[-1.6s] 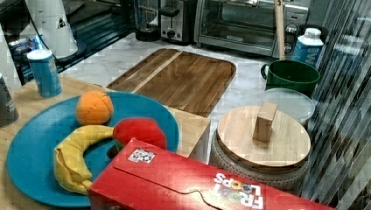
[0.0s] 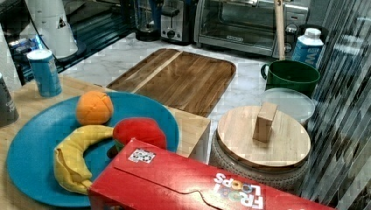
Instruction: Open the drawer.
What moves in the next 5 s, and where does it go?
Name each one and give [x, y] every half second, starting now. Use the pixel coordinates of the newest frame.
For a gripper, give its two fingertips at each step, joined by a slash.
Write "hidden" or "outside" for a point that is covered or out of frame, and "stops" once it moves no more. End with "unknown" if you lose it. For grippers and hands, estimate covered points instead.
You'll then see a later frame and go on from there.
wooden drawer with black handle: hidden hidden hidden hidden hidden hidden hidden hidden hidden [121, 123] [135, 107]
black robot gripper: outside outside [126, 61]/[160, 56] [133, 72]/[165, 65] [140, 83]/[169, 73] [128, 94]/[155, 87] [120, 102]/[145, 97] [119, 106]/[145, 102] [126, 103]/[152, 99] [135, 98]/[160, 94] [150, 85]/[172, 82]

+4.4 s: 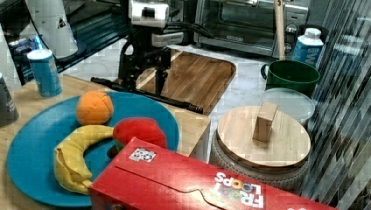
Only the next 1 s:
wooden drawer with black handle: [118, 126] [132, 110] [147, 95]
black robot gripper: [132, 100]/[158, 97] [147, 88]/[170, 85] [163, 75]/[181, 72]

